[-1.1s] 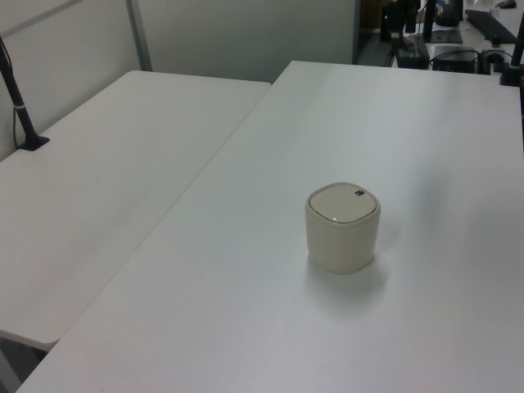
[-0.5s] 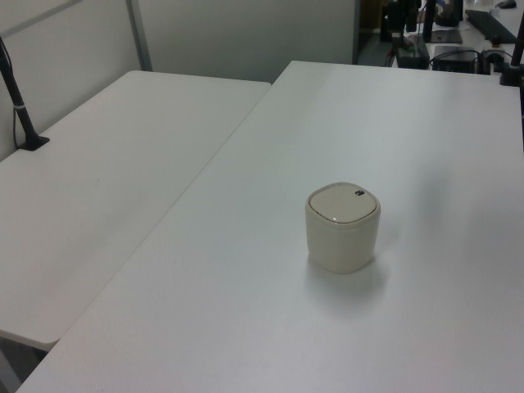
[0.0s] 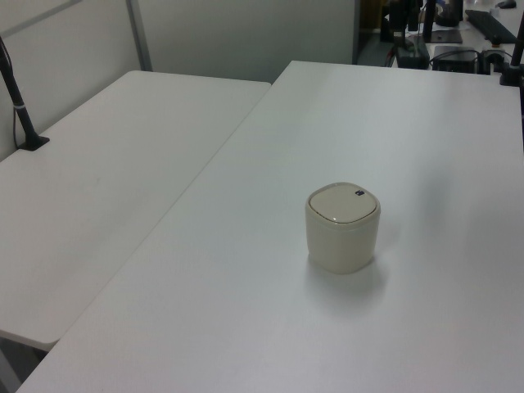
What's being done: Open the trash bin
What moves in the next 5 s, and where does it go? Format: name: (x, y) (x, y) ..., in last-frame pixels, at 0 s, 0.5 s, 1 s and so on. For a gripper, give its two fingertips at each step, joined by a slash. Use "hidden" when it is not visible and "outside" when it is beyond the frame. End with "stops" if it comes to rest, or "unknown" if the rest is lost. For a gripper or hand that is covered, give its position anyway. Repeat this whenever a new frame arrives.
gripper: (414, 32)/(401, 47) (414, 32)/(401, 46) (414, 32)/(401, 47) (412, 34)/(400, 49) (412, 41)/(401, 57) (400, 55)/(391, 72) (382, 85)/(385, 97) (380, 118)/(380, 118) (377, 166)/(377, 167) (367, 187)/(368, 187) (361, 195)/(361, 195)

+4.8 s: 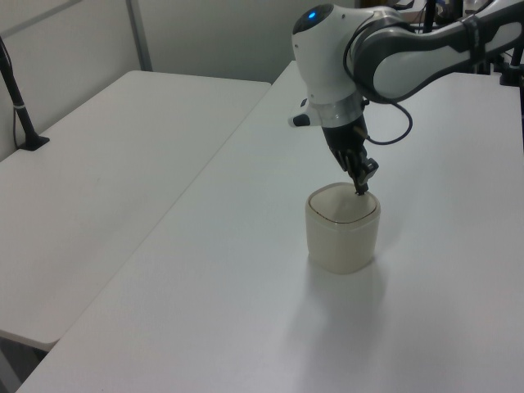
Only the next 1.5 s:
gripper: (362, 192)/(363, 192) (360, 195)/(361, 195) (366, 150)/(366, 150) (388, 78)/(390, 83)

